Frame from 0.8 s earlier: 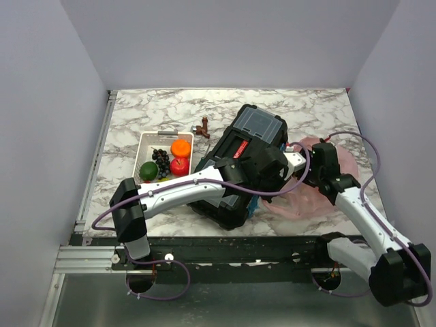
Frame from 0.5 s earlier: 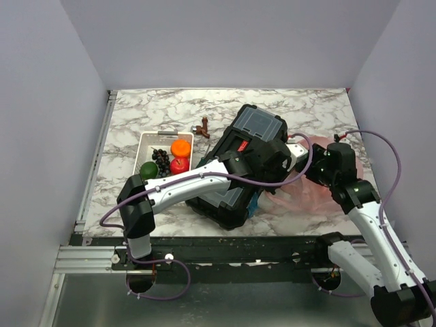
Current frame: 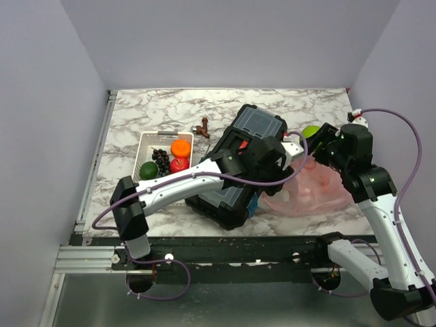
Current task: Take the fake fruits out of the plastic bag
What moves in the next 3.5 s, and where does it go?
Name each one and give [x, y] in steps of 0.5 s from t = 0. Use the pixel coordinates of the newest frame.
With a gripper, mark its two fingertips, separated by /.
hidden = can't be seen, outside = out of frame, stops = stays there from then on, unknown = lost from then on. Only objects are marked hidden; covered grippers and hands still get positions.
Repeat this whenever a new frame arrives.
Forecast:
green apple: [311, 135] [290, 110] [245, 118] [201, 126] [162, 136] [154, 150] [161, 146] [161, 146]
robot's left gripper: [273, 180]/[281, 189] [236, 158]/[253, 175] [170, 149]/[194, 165] [145, 155]/[169, 169] [137, 159]/[161, 172] [144, 157]/[169, 170] [150, 153]/[176, 166] [135, 144]/[162, 155]
robot's right gripper: [304, 142]/[318, 149] [282, 117]/[294, 123] [203, 121]/[216, 121] [156, 133]/[170, 131] [160, 142]/[175, 139] [161, 142]/[178, 138] [204, 126]/[229, 122] [298, 119]/[324, 122]

